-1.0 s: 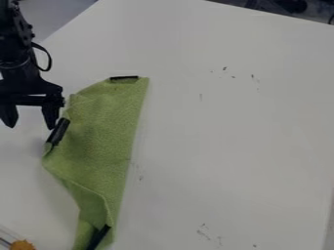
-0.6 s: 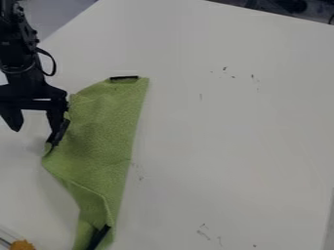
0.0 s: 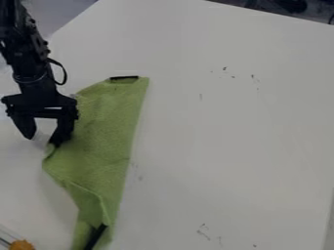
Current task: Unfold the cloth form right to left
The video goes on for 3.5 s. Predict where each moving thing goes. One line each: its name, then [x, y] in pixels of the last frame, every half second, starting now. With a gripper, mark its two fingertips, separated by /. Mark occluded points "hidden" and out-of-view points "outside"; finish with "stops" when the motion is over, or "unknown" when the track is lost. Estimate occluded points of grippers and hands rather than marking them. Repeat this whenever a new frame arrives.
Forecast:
green cloth: [99, 150] [92, 150] [99, 151] [107, 151] [116, 151] [122, 154] [127, 159] [132, 164]
black robot gripper: [30, 139]/[63, 141] [48, 138]/[55, 138] [69, 122]/[75, 122] [105, 121]/[111, 121] [153, 129]/[158, 129] [179, 138]/[191, 138] [190, 148]/[214, 148] [201, 157]/[236, 159]

